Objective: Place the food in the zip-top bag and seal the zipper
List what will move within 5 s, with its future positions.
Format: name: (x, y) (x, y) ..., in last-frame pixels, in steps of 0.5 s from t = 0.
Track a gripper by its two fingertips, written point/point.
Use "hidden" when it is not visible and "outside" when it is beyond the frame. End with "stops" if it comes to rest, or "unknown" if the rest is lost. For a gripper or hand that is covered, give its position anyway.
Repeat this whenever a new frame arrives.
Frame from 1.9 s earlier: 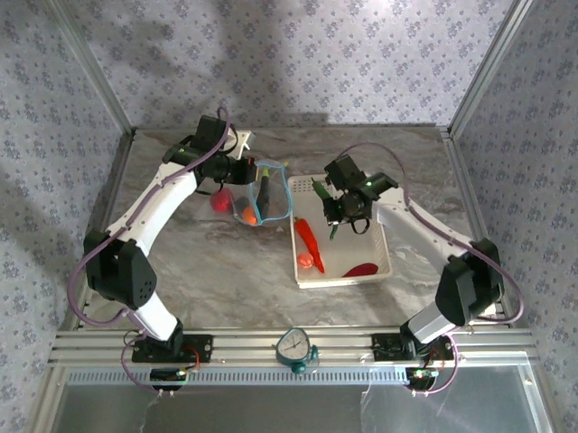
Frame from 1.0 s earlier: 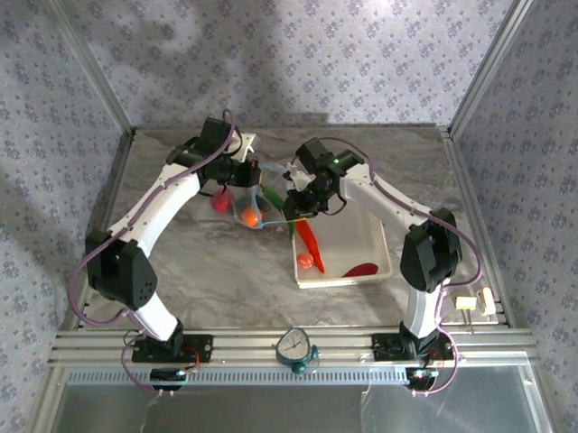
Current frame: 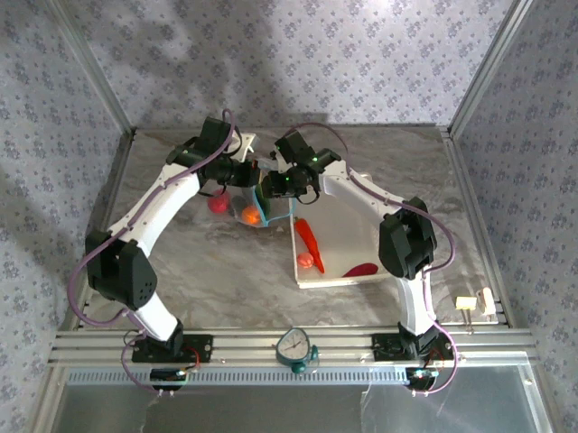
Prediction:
clear zip-top bag with blue zipper: (252, 194) (251, 194) (251, 193) (247, 192) (230, 188) (229, 191) (240, 197) stops
green cucumber: (263, 196) (261, 197) (260, 198) (253, 198) (229, 195) (219, 198) (223, 202) stops
dark purple eggplant: (245, 201) (244, 202) (243, 202) (239, 203) (225, 204) (224, 211) (233, 220) stops
round orange fruit: (251, 215) (250, 215) (249, 215) (245, 215) (230, 215) (235, 216) (250, 216) stops
red apple: (219, 202) (218, 202) (218, 201) (216, 202) (206, 204) (207, 212) (215, 218) stops
robot's left gripper: (258, 178)/(259, 178) (256, 176)/(256, 176) (255, 174)/(255, 175) (251, 174)/(252, 174) (210, 159)/(210, 159) (212, 160)/(213, 160) (237, 173)/(237, 173) (241, 175)/(241, 175) stops
robot's right gripper: (266, 193)/(277, 193) (287, 195)/(299, 194) (288, 211)/(299, 210) (285, 204)/(285, 204) (237, 175)/(237, 175) (265, 179)/(265, 179) (271, 192)/(276, 192) (311, 200)/(325, 197) (316, 250)/(331, 246) (311, 248)/(326, 245) (302, 240)/(318, 237)

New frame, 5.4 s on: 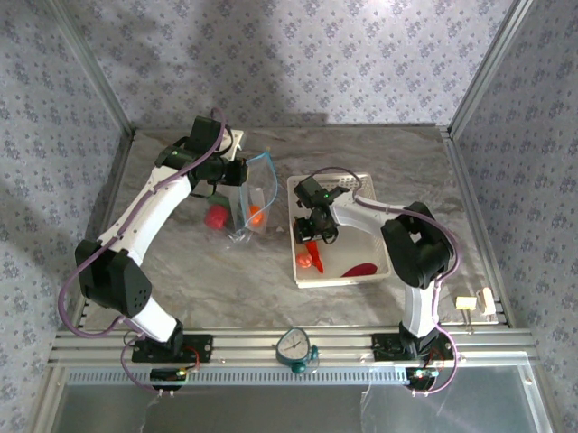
long red-orange carrot: (309, 243) (301, 211) (293, 180) (276, 164) (262, 176) (262, 192) (263, 198) (268, 206) (272, 211) stops
robot's left gripper: (243, 174)/(245, 174) (243, 174)/(245, 174) (245, 174)/(247, 174) (248, 173)/(250, 173) (246, 170)/(248, 170) (245, 169)/(247, 169) (243, 166)/(245, 166) (243, 167)/(246, 167) (251, 169)/(256, 170) (290, 164)/(300, 169) (284, 172)/(293, 178)
robot's right gripper: (301, 239)/(315, 237) (312, 226)/(320, 225) (312, 170)/(321, 170) (269, 159)/(278, 158) (256, 171)/(264, 171) (259, 181)/(276, 179) (318, 186)/(334, 184) (305, 254)/(320, 250) (317, 251)/(334, 249) (332, 233)/(350, 234) (339, 230)/(356, 232)

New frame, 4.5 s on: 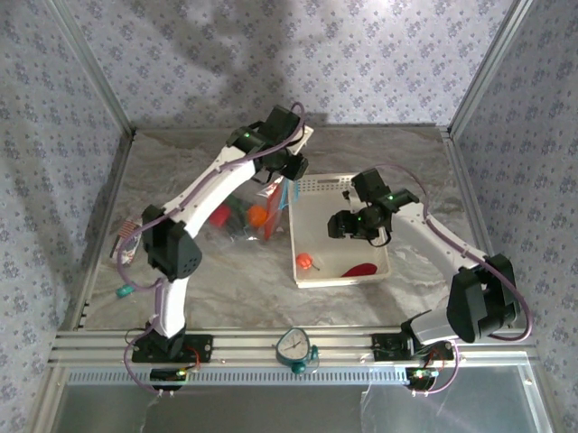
dark purple eggplant: (237, 222) (237, 222) (236, 222) (231, 224) (227, 227) stops
round orange fruit: (256, 216) (256, 216) (256, 216) (251, 221) (246, 225) stops
long red-orange carrot: (272, 211) (272, 211) (271, 211) (265, 209) (259, 207) stops
small orange-red pepper with stem: (305, 261) (305, 261) (305, 261) (305, 261) (305, 261) (305, 259) (310, 249) (311, 243) (314, 230) (290, 184) (268, 174)
robot's left gripper: (290, 164)/(300, 169) (285, 172)/(293, 178) (283, 178)/(283, 179) (254, 166)/(254, 166) (246, 184)/(247, 184) (248, 179)/(248, 180) (248, 178)/(248, 178) (248, 176)/(248, 176) (248, 177)/(248, 177) (249, 176)/(250, 176) (249, 173)/(250, 173)
robot's right gripper: (332, 233)/(350, 234) (339, 229)/(356, 232) (340, 232)/(354, 234) (314, 253)/(327, 252) (301, 263)/(316, 260) (300, 265)/(315, 261) (308, 256)/(323, 252) (304, 245)/(320, 241) (310, 240)/(320, 238) (291, 175)/(302, 173) (261, 171)/(272, 169)

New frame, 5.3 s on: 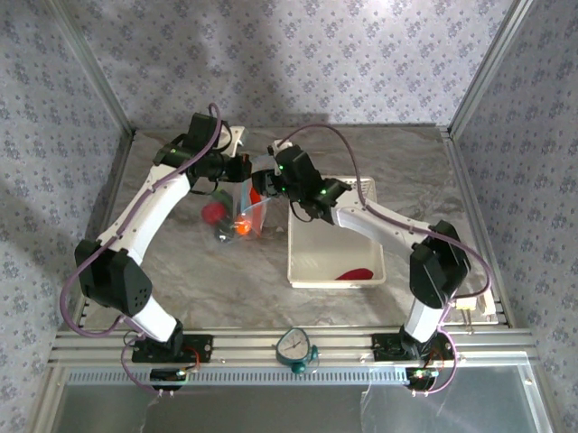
small orange-red pepper with stem: (259, 185) (258, 195) (258, 195) (257, 197) (257, 196) (254, 196) stops
magenta sweet potato: (356, 275) (356, 275) (356, 275) (356, 275) (356, 275) (354, 276) (344, 272) (321, 241) (307, 220) stops
white perforated plastic basket: (335, 232) (335, 232) (335, 232) (335, 232) (335, 232) (342, 233) (370, 232) (357, 211) (348, 196) stops
robot's left gripper: (249, 171)/(250, 171) (250, 170)/(250, 170) (250, 171)/(250, 171) (248, 173)/(249, 173) (247, 172)/(248, 172) (247, 171)/(247, 171) (241, 170)/(242, 170) (238, 172)/(239, 172) stops
robot's right gripper: (256, 177)/(272, 174) (286, 186)/(302, 182) (348, 255)/(361, 250) (338, 248)/(354, 242) (322, 283)/(335, 269) (325, 293)/(337, 279) (319, 260)/(322, 258) (296, 213)/(299, 213) (282, 186)/(298, 188) (318, 196)/(335, 194) (308, 222)/(323, 219)

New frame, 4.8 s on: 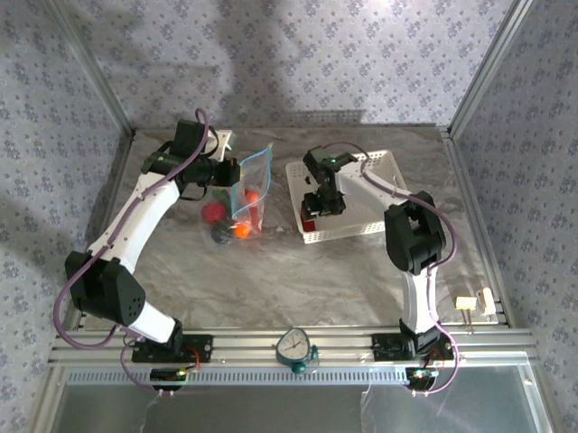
magenta sweet potato: (308, 220) (308, 220) (308, 218) (309, 210) (304, 208) (308, 209) (311, 209) (314, 209) (292, 196) (269, 184) (255, 179)
robot's right gripper: (311, 218)/(326, 215) (307, 223)/(322, 221) (308, 219)/(317, 217) (312, 209)/(316, 209) (303, 208)/(317, 207) (301, 207)/(316, 206) (302, 209)/(315, 208) (310, 211)/(320, 210) (286, 166)/(297, 165) (253, 175)/(263, 173) (251, 185)/(265, 181)

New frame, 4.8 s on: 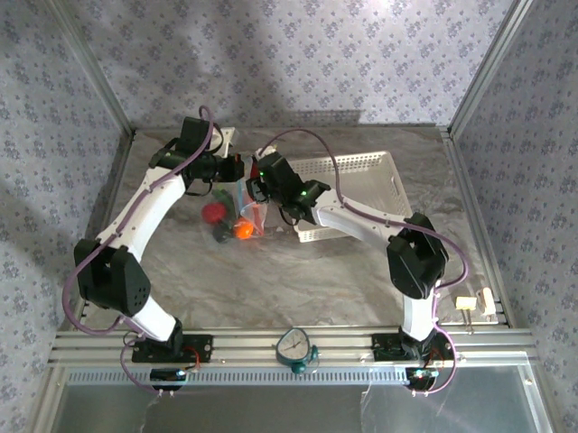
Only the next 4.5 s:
clear zip-top bag with blue zipper: (238, 199) (238, 198) (238, 198) (242, 203) (249, 207) (249, 208) (249, 207) (251, 206) (255, 205) (256, 203)
dark purple eggplant: (223, 228) (222, 228) (219, 228) (225, 238) (240, 252) (239, 253) (239, 253) (241, 251) stops
round orange fruit: (243, 229) (240, 228) (235, 229) (235, 238) (246, 251) (245, 251) (245, 251) (245, 248) (246, 243) (246, 241)
long red-orange carrot: (256, 208) (253, 207) (248, 208) (251, 225) (269, 245) (268, 246) (268, 246) (269, 245) stops
small orange-red pepper with stem: (253, 199) hidden hidden (258, 201) (282, 220) (283, 219) (283, 219) (284, 218) stops
magenta sweet potato: (256, 176) (253, 183) (250, 191) (253, 211) (265, 235) stops
robot's left gripper: (242, 170)/(242, 170) (242, 170)/(243, 170) (240, 167)/(240, 167) (235, 175)/(235, 175) (229, 170)/(229, 170) (230, 170)/(230, 170) (230, 169)/(230, 169) (231, 169)/(231, 169) (203, 162)/(212, 164) (194, 197)/(207, 196)
robot's right gripper: (253, 183)/(263, 180) (251, 179)/(268, 175) (297, 158)/(310, 154) (295, 165)/(306, 158) (292, 180)/(301, 170) (283, 174)/(289, 163) (274, 177)/(278, 166) (272, 171)/(272, 171) (280, 165)/(280, 165) (286, 162)/(286, 162)

